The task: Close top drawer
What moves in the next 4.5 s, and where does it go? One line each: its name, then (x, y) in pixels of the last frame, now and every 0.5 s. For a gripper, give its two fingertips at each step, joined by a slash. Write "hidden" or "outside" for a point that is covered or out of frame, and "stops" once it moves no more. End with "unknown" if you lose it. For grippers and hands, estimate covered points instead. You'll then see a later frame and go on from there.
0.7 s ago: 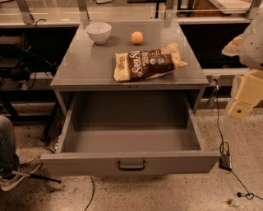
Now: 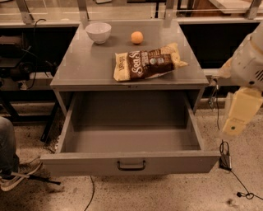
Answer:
grey top drawer: (131, 133) (131, 133) (131, 133) (131, 133) (131, 131) (131, 128) (130, 127) (130, 119) (130, 109) (129, 101)
robot gripper with yellow fingers: (226, 138)/(217, 74) (211, 175)/(211, 123) (200, 197)/(202, 167) (192, 193)/(194, 175) (181, 183)/(182, 173) (171, 172)/(172, 167) (168, 165)/(168, 160) (163, 152)/(162, 147) (159, 139)/(158, 134) (156, 126)/(155, 121)

